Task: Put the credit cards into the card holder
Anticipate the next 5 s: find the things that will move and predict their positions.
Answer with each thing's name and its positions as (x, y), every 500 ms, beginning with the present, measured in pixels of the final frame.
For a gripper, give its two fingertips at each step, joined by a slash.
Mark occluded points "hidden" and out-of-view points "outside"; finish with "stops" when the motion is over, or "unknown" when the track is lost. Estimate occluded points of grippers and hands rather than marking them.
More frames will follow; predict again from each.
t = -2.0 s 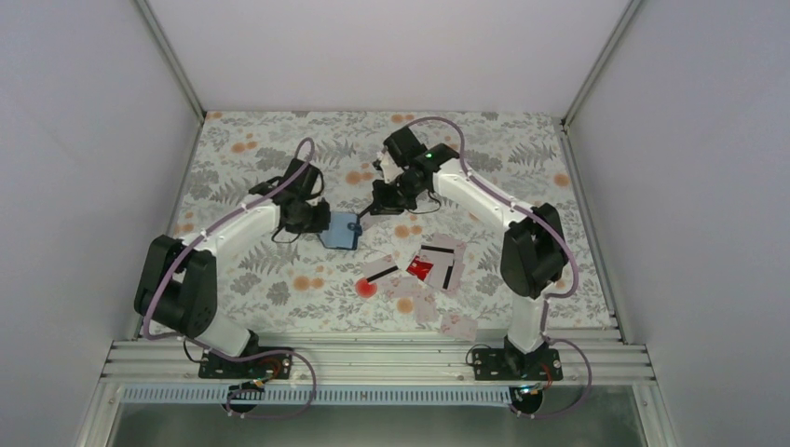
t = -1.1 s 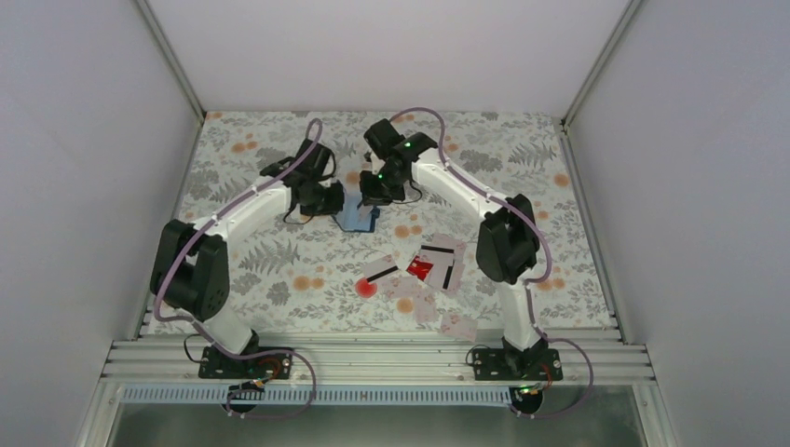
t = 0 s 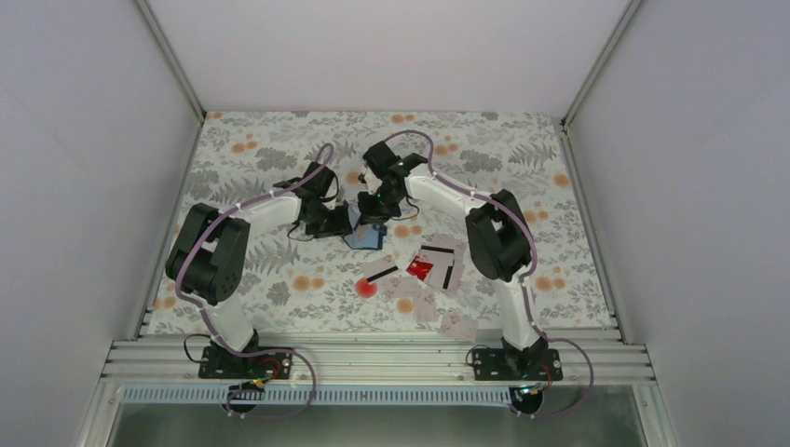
blue card holder: (364, 235) (356, 233) (352, 231) (345, 235) stops
pale card with black stripe: (363, 226) (356, 230) (353, 226) (349, 223) (346, 221) (343, 217) (346, 198) (347, 193) (347, 195) (347, 195) (318, 183)
robot's left gripper: (337, 233)/(351, 231) (333, 214)/(353, 213) (351, 193)/(361, 197) (343, 212)/(354, 217) (336, 206)/(349, 212) (326, 201)/(339, 204) (329, 196)/(336, 199) (340, 186)/(341, 187) (340, 188)/(342, 190) (341, 189)/(341, 190) (316, 173)/(317, 173)
robot's right gripper: (361, 223)/(362, 223) (353, 226)/(354, 226) (354, 225)/(355, 225) (347, 215)/(348, 215) (342, 212)/(342, 212) (340, 212)/(341, 211) (343, 183)/(343, 183) (345, 189)/(345, 189) (344, 189)/(344, 189) (344, 189)/(344, 188) (359, 205)/(373, 208)

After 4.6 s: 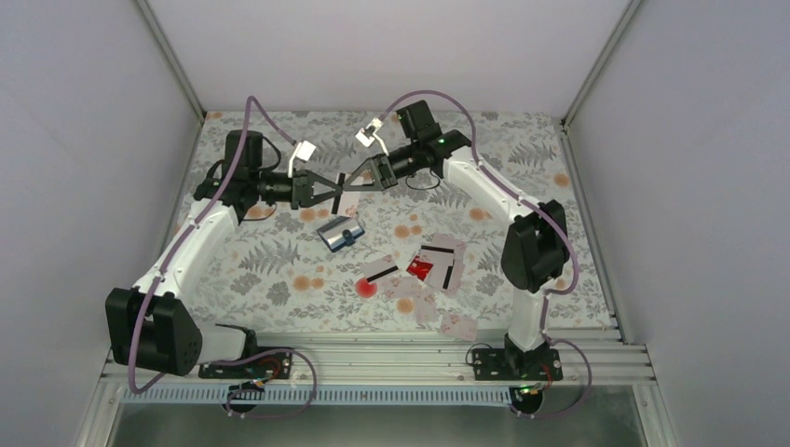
blue card holder: (339, 232) (339, 232) (339, 232) (344, 230) (359, 231) stops
pale card with black stripe: (347, 195) (313, 180) (311, 207) (322, 222) (334, 235) stops
robot's left gripper: (341, 189)/(341, 189) (311, 175)/(312, 175) (311, 204)/(311, 204) (322, 217)/(322, 217) (332, 232)/(333, 232) stops
robot's right gripper: (344, 188)/(345, 187) (361, 208)/(376, 212) (339, 246)/(355, 250) (345, 241)/(361, 245) (368, 223)/(384, 228) (364, 219)/(378, 227) (353, 233)/(369, 242) (352, 234)/(368, 242) stops

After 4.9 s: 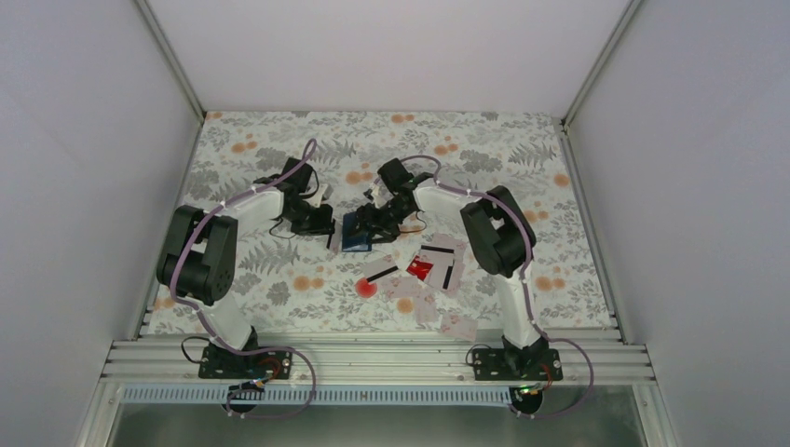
blue card holder: (357, 231) (354, 232) (354, 232) (349, 230) (345, 227) (341, 223) (339, 215) (337, 208) (336, 200) (332, 185) (331, 183)
pale card with black stripe: (334, 236) (334, 237) (333, 237) (327, 235) (312, 207) (302, 189) (307, 199) (310, 203) (311, 189) (316, 176) (317, 174)
robot's left gripper: (333, 231)/(333, 231) (334, 232)/(334, 232) (334, 233)/(334, 233) (328, 231)/(328, 231) (306, 209)/(306, 209) (302, 193)/(302, 193) (302, 200)/(302, 200) (308, 200)/(309, 200) (308, 174)/(308, 174) (313, 169)/(313, 169) (315, 168)/(315, 168)
robot's right gripper: (348, 236)/(365, 243) (333, 226)/(348, 232) (327, 226)/(341, 232) (323, 224)/(337, 229) (320, 224)/(334, 228) (313, 207)/(326, 213) (308, 195)/(320, 201) (313, 184)/(324, 193) (320, 181)/(330, 191) (330, 177)/(341, 188) (330, 175)/(342, 185)

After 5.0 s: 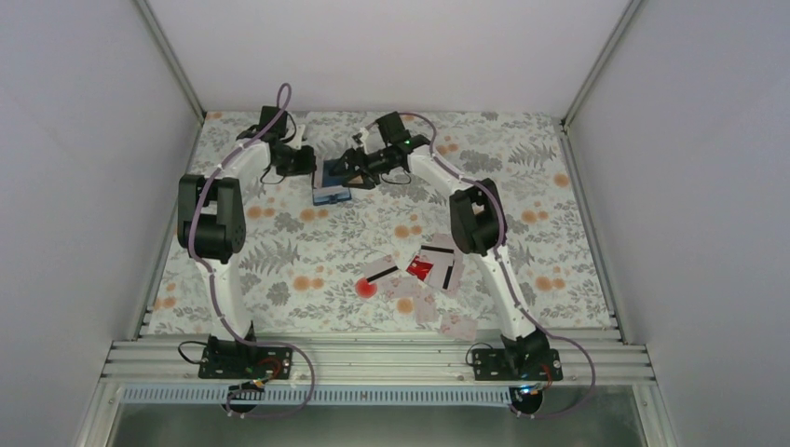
blue card holder: (331, 183) (332, 185) (332, 186) (332, 187) (333, 189) (332, 206) (331, 214) stops
pale card with black stripe: (317, 174) (318, 178) (318, 179) (318, 179) (318, 181) (316, 201) (315, 209) stops
robot's left gripper: (315, 168)/(315, 168) (315, 172)/(315, 171) (315, 172)/(315, 172) (315, 174)/(315, 174) (315, 175)/(315, 175) (311, 198)/(311, 198) (311, 204)/(311, 203) stops
robot's right gripper: (330, 174)/(343, 185) (330, 193)/(345, 204) (333, 199)/(348, 209) (331, 191)/(345, 202) (334, 192)/(349, 203) (345, 191)/(362, 202) (343, 201)/(360, 215) (338, 211)/(355, 225) stops

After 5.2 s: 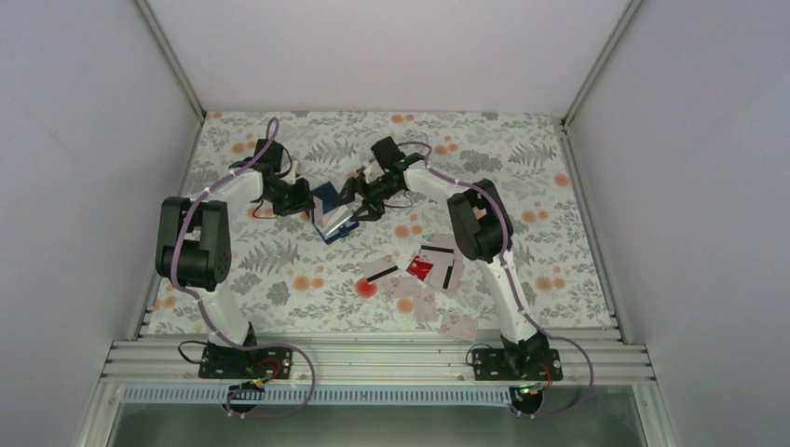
pale card with black stripe: (317, 211) (311, 199) (304, 186) (302, 187) (308, 197) (317, 205) (314, 207) (313, 206) (315, 206) (317, 211) (320, 216)
robot's left gripper: (313, 206)/(314, 206) (312, 203)/(313, 203) (306, 180)/(306, 180) (298, 182)/(299, 182) (304, 191)/(304, 191) (315, 204)/(315, 204) (314, 204)/(314, 204) (311, 195)/(311, 195) (312, 197)/(313, 197) (313, 205)/(313, 205) (317, 211)/(318, 211)
robot's right gripper: (334, 206)/(350, 220) (329, 200)/(345, 214) (324, 193)/(339, 207) (318, 189)/(331, 203) (314, 184)/(326, 198) (314, 189)/(326, 203) (316, 190)/(327, 204) (318, 194)/(329, 207) (328, 187)/(340, 200) (345, 187)/(360, 198) (344, 201)/(364, 206)

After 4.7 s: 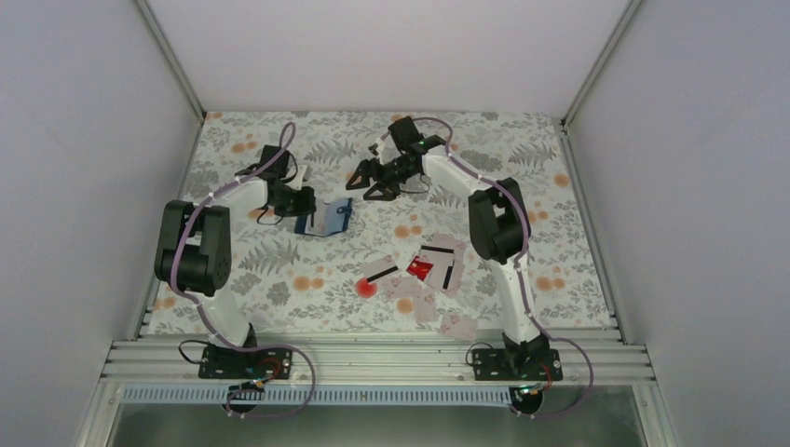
robot's right gripper: (347, 188)/(364, 198) (343, 204)/(362, 208) (343, 213)/(357, 216) (350, 226)/(358, 228) stops

